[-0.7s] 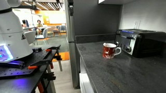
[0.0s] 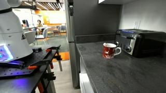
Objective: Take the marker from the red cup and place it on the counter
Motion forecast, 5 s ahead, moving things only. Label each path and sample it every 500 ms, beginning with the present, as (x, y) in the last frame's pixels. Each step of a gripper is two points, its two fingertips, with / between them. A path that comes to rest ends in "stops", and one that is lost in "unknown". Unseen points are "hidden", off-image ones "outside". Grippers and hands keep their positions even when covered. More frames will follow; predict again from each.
orange marker: (108, 50) (108, 50) (108, 50) (108, 50) (108, 50) (108, 50) (108, 50) (108, 50) (110, 49) (107, 44) (103, 39)
red patterned cup: (110, 51) (110, 51) (110, 51) (110, 51) (110, 51) (110, 51) (110, 51) (111, 51) (112, 51) (114, 51) (115, 51)
gripper: (73, 13)/(72, 16) (82, 19)/(80, 20) (95, 33)/(93, 30) (107, 40)/(104, 36) (110, 44)/(108, 42) (111, 47)/(109, 45) (108, 49)/(106, 46) (107, 47)/(106, 46) (110, 46)/(109, 45) (105, 36)/(104, 35) (100, 38)/(100, 37)

